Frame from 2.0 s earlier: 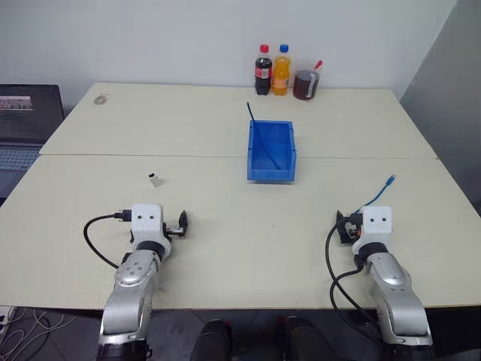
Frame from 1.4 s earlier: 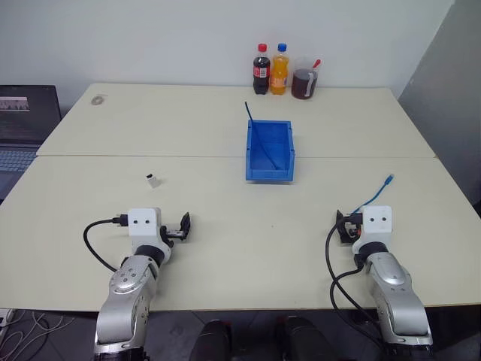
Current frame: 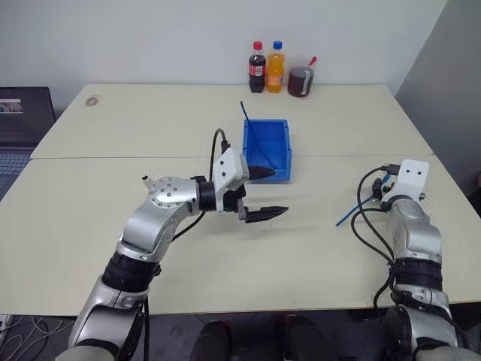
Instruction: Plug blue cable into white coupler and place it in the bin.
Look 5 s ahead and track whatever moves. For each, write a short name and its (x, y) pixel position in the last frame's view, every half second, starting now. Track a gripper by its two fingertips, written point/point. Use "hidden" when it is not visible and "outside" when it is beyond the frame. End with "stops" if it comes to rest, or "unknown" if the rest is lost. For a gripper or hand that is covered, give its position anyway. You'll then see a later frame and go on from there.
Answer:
blue network cable: (365, 202) (363, 201) (361, 199) (369, 202) (329, 211) (270, 231) (258, 235) (258, 235) (258, 235) (271, 221) (293, 196)
white coupler: (149, 183) (145, 184) (143, 184) (143, 184) (132, 189) (142, 184) stops
left gripper: (277, 173)/(289, 208) (275, 176)/(286, 212) (272, 177)/(283, 212) (268, 181)/(278, 216) (183, 231)/(205, 260) (169, 273)/(205, 290) (176, 236)/(199, 262) (205, 228)/(210, 257) (209, 234)/(210, 248) (220, 232)/(221, 239) (240, 224)/(241, 228)
right gripper: (378, 178)/(416, 183) (377, 178)/(401, 185) (379, 179)/(384, 182) (374, 179)/(378, 180) (294, 197)/(294, 194) (241, 233)/(240, 225) (256, 237)/(259, 212) (276, 239)/(285, 210) (280, 234)/(292, 208) (275, 227)/(284, 206) (267, 219)/(270, 205)

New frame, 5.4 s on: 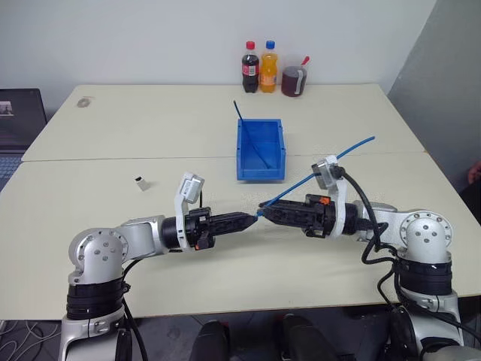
blue network cable: (310, 177) (306, 176) (310, 175) (316, 167) (318, 159) (319, 157) (321, 156) (323, 157) (325, 159) (327, 144) (301, 170)
white coupler: (141, 183) (141, 183) (141, 183) (142, 183) (143, 183) hidden hidden hidden hidden (235, 231) (260, 234)
left gripper: (256, 217)/(258, 220) (257, 214)/(259, 217) (244, 212)/(251, 215) (189, 202)/(216, 205) (125, 200)/(169, 197) (128, 192)/(169, 185) (132, 188)/(165, 180) (136, 187)/(157, 181) (140, 187)/(151, 182) (232, 228)/(238, 238) (258, 229)/(262, 242)
right gripper: (260, 213)/(259, 205) (254, 212)/(256, 208) (258, 207)/(259, 204) (264, 196)/(264, 193) (265, 185)/(266, 182) (266, 184)/(267, 181) (268, 183)/(269, 181) (269, 185)/(270, 182) (271, 187)/(271, 183) (270, 189)/(271, 185) (259, 222)/(259, 216)

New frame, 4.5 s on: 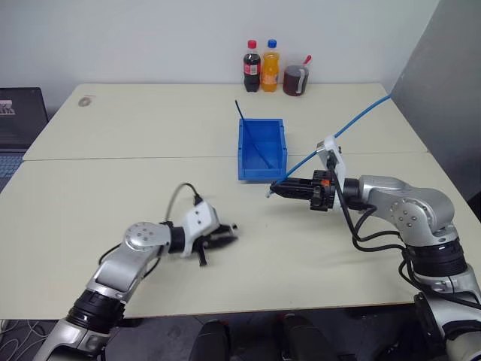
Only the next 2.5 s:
blue network cable: (327, 144) (301, 170) (296, 174) (292, 179) (286, 183) (298, 173)
white coupler: (235, 231) (260, 234) (259, 234) (258, 235) (257, 235) (259, 232)
left gripper: (232, 228)/(238, 238) (258, 229)/(262, 242) (257, 229)/(261, 241) (256, 230)/(261, 242) (256, 231)/(260, 243) (251, 216)/(257, 238)
right gripper: (270, 189)/(271, 185) (259, 222)/(259, 216) (256, 226)/(257, 220) (256, 229)/(256, 223) (254, 232)/(255, 225) (259, 220)/(262, 214)

